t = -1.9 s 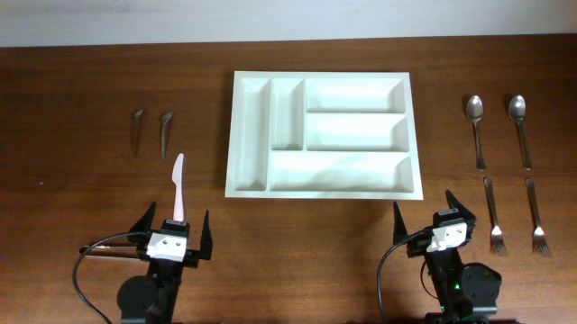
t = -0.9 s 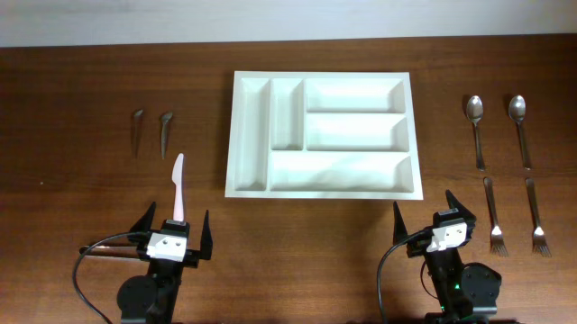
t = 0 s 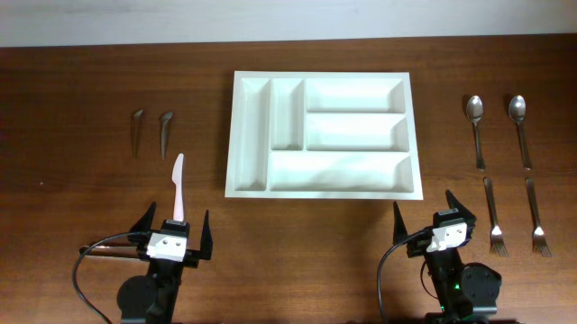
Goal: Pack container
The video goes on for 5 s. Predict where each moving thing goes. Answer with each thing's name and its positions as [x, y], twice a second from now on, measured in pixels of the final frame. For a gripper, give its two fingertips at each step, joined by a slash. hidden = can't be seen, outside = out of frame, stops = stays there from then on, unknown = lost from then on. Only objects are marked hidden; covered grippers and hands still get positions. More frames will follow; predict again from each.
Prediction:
robot's right gripper: [396, 203]/[444, 192] [396, 203]/[444, 192] [396, 203]/[444, 192] [396, 203]/[444, 192] [396, 203]/[444, 192] [396, 203]/[444, 192] [396, 203]/[444, 192] [396, 203]/[444, 192] [397, 202]/[444, 193] [429, 197]/[484, 196] [477, 164]/[544, 167]

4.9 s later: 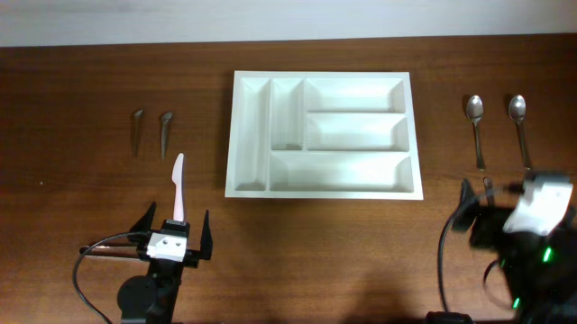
robot's right gripper: [466, 178]/[530, 183] [514, 113]/outside [484, 113]/[534, 105] [481, 118]/[523, 105] [488, 129]/[528, 122] [473, 129]/[510, 124] [467, 130]/[504, 131] [467, 130]/[506, 131] [455, 131]/[492, 131] [456, 132]/[493, 131] [471, 129]/[482, 129]

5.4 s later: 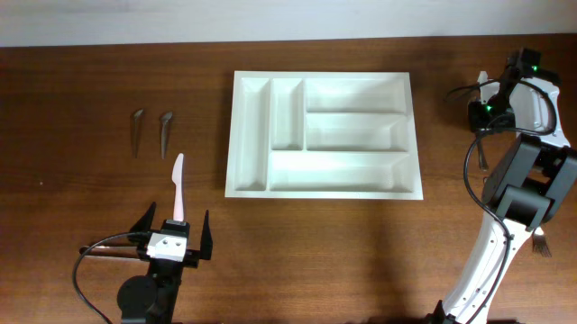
large metal spoon: [479, 132] [485, 118] [460, 81] [398, 61] [371, 77] [360, 91] [352, 102] stops
robot's right gripper: [477, 129]/[478, 129] [480, 124]/[481, 124] [470, 54]/[470, 54] [391, 52]/[391, 52] [376, 77]/[376, 77] [368, 88]/[368, 89] [363, 77]/[364, 91] [409, 14]/[436, 45] [515, 54]/[560, 67] [529, 110]/[572, 115] [514, 130]/[555, 132]

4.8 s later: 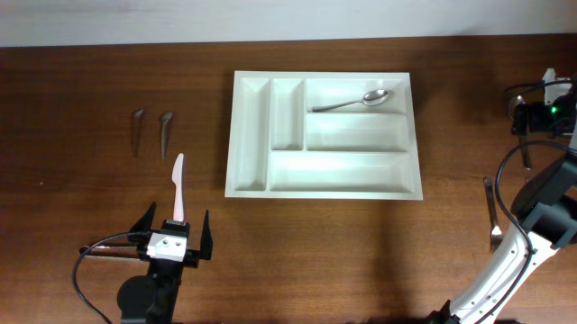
large metal spoon: [521, 131] [521, 131] [521, 131] [521, 131] [521, 131] [522, 131] [523, 128] [524, 78] [456, 49] [391, 54] [366, 87]
robot's right gripper: [516, 130]/[557, 132] [509, 131]/[549, 133] [500, 138]/[538, 140] [501, 138]/[539, 140] [505, 139]/[542, 142] [522, 139]/[525, 139] [524, 137]/[524, 137] [528, 78]/[528, 78] [444, 48]/[444, 48] [376, 53]/[376, 53] [359, 83]/[359, 84]

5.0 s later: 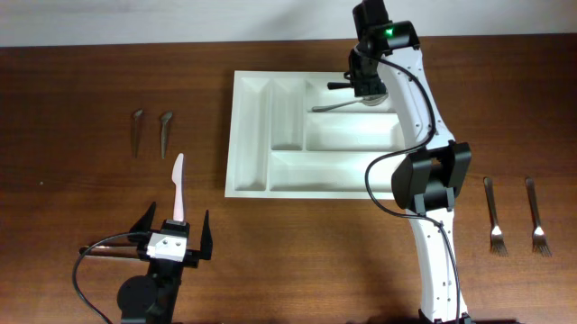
large metal spoon: [366, 87] [356, 95] stops
robot's right gripper: [359, 83]/[359, 84] [356, 68]/[355, 89] [367, 14]/[387, 50] [442, 30]/[492, 44] [439, 75]/[492, 72] [461, 181]/[509, 181] [470, 212]/[515, 215] [484, 210]/[527, 212] [483, 206]/[525, 208] [480, 207]/[521, 209] [476, 208]/[516, 210]

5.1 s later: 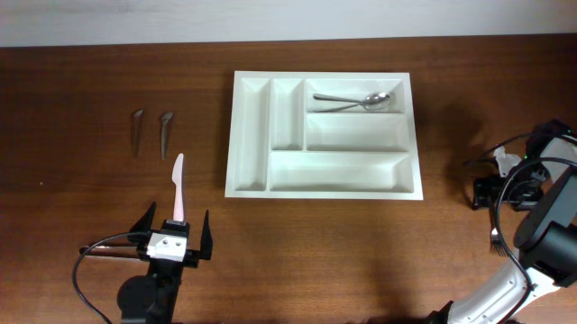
metal fork: [494, 218] [494, 218] [494, 218] [492, 211] [489, 193] [499, 125] [436, 95] [391, 105] [372, 116] [359, 126] [346, 140]
robot's right gripper: [475, 208]/[515, 209] [479, 210]/[507, 211] [485, 214]/[499, 215] [491, 215]/[492, 215] [485, 198]/[485, 199] [494, 124]/[494, 125] [425, 92]/[425, 92] [379, 98]/[379, 98] [374, 116]/[374, 116] [354, 123]/[354, 124] [355, 118]/[357, 131]

